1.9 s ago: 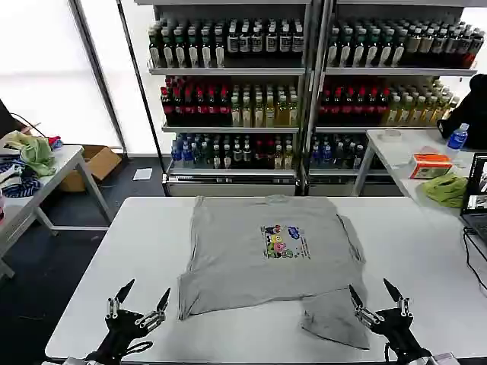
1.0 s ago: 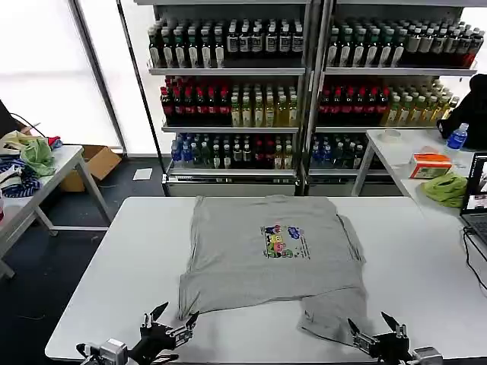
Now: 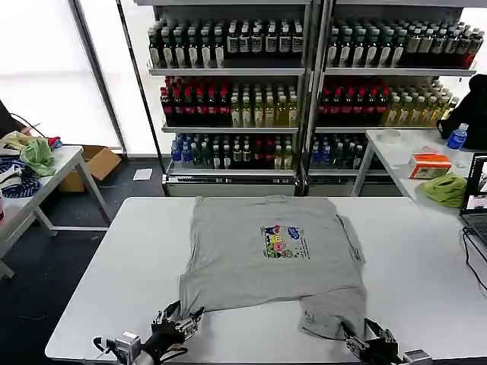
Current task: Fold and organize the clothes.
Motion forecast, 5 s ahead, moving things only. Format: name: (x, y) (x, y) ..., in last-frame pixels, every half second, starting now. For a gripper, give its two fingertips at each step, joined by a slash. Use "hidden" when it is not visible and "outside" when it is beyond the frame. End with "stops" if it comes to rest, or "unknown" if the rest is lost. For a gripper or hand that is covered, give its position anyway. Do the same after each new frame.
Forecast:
gray printed shirt: (275, 260) (275, 259) (272, 261) (268, 263) (265, 259) (264, 247) (263, 239) stops
robot's left gripper: (190, 304)/(195, 305) (193, 306)/(193, 306) (186, 305)/(186, 305) (175, 305)/(175, 305) (172, 293)/(173, 293) (180, 268)/(181, 268) (188, 245)/(189, 245) (174, 238)/(196, 242) (164, 236)/(187, 240) (173, 255)/(196, 259) (186, 263)/(194, 264)
robot's right gripper: (354, 325)/(354, 325) (351, 326)/(351, 326) (346, 336)/(346, 336) (333, 340)/(333, 340) (341, 293)/(341, 293) (341, 256)/(341, 256) (327, 237)/(328, 237) (313, 232)/(336, 230) (324, 228)/(349, 226) (333, 251)/(358, 250) (342, 268)/(342, 268)

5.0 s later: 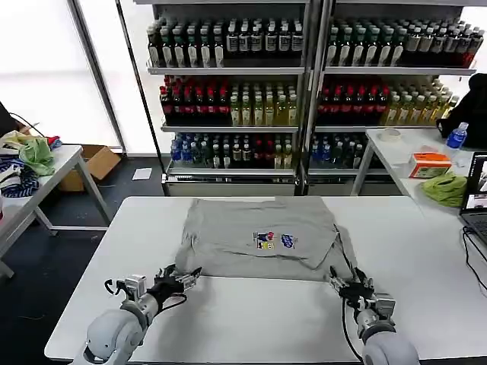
gray printed shirt: (263, 239) (264, 240) (264, 248) (265, 264) (266, 271) stops
robot's left gripper: (186, 263)/(194, 264) (189, 270)/(189, 270) (184, 280)/(184, 280) (173, 301)/(179, 301) (145, 306)/(171, 305) (124, 283)/(150, 283) (146, 244)/(169, 248) (171, 224)/(191, 229) (176, 219)/(195, 223) (178, 223)/(196, 228) (194, 230)/(195, 231)
robot's right gripper: (342, 268)/(342, 268) (339, 271)/(339, 271) (342, 284)/(342, 284) (340, 304)/(364, 302) (347, 291)/(376, 288) (339, 254)/(366, 249) (315, 219)/(336, 213) (309, 208)/(329, 204) (305, 215)/(324, 212) (308, 214)/(308, 214) (308, 215)/(308, 215)

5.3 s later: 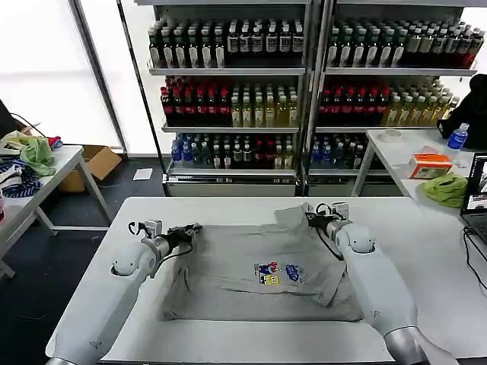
gray printed shirt: (266, 271) (265, 269) (264, 268) (264, 270) (265, 280) (268, 287) stops
robot's left gripper: (197, 231)/(197, 231) (194, 228)/(194, 228) (188, 219)/(188, 219) (182, 219)/(182, 219) (174, 242)/(174, 242) (161, 272)/(184, 283) (149, 267)/(175, 275) (155, 273)/(182, 274) (163, 278)/(190, 276) (185, 282)/(185, 282) (190, 284)/(190, 284)
robot's right gripper: (308, 215)/(308, 215) (308, 212)/(308, 212) (312, 206)/(312, 206) (328, 214)/(328, 214) (338, 250)/(338, 250) (336, 260)/(360, 257) (354, 245)/(381, 240) (365, 248)/(392, 243) (370, 243)/(397, 239) (370, 236)/(396, 234) (363, 233)/(389, 231)

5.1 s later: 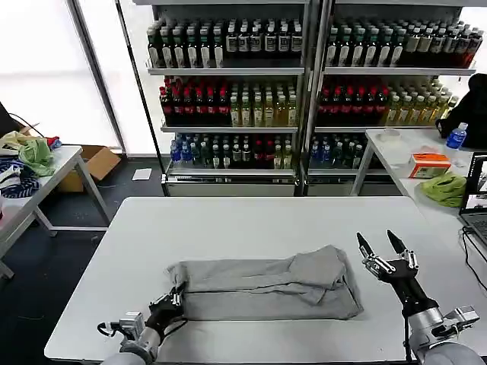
gray printed shirt: (269, 288) (201, 284) (177, 280) (209, 282) (214, 284) (219, 286) (221, 287) (221, 287) (222, 287) (219, 285) (196, 279)
robot's left gripper: (187, 284)/(187, 284) (131, 264)/(131, 264) (93, 241)/(93, 241) (185, 242)/(185, 242) (233, 266)/(255, 271) (243, 259)/(266, 263) (197, 230)/(220, 230) (161, 265)/(185, 263) (178, 278)/(201, 277) (187, 279)/(193, 279) (185, 278)/(185, 278)
robot's right gripper: (361, 233)/(386, 231) (355, 228)/(380, 227) (354, 230)/(378, 229) (354, 238)/(379, 237) (355, 240)/(380, 239) (352, 239)/(377, 239) (348, 241)/(373, 239) stops

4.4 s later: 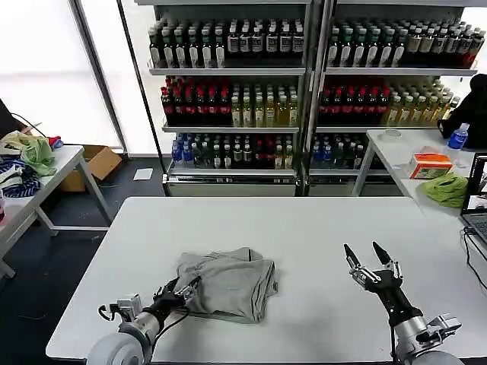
gray printed shirt: (224, 287) (200, 280) (177, 274) (118, 255) (117, 253) (169, 266) (221, 279) (231, 282) (233, 282) (247, 279) (279, 270)
robot's left gripper: (188, 280)/(193, 279) (187, 279)/(187, 279) (169, 266)/(169, 266) (95, 242)/(95, 242) (110, 231)/(110, 231) (215, 255)/(237, 250) (244, 236)/(265, 230) (200, 217)/(219, 209) (182, 217)/(201, 208) (178, 219)/(197, 209) (181, 221)/(200, 212)
robot's right gripper: (347, 243)/(371, 241) (346, 244)/(371, 242) (346, 244)/(370, 242) (346, 243)/(370, 241) (350, 243)/(374, 242) (347, 251)/(372, 251) (314, 261)/(337, 259) (273, 272)/(294, 271) (262, 279)/(262, 279) (270, 276)/(270, 276) (294, 266)/(315, 263)

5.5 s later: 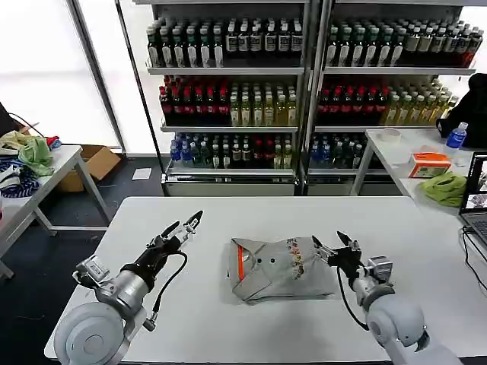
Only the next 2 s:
robot's left gripper: (180, 220)/(199, 210) (178, 223)/(197, 213) (181, 225)/(199, 215) (173, 224)/(193, 215) (143, 236)/(169, 231)
robot's right gripper: (318, 241)/(342, 236) (284, 242)/(308, 237) (280, 257)/(303, 252) (291, 228)/(317, 224) (328, 232)/(356, 227)

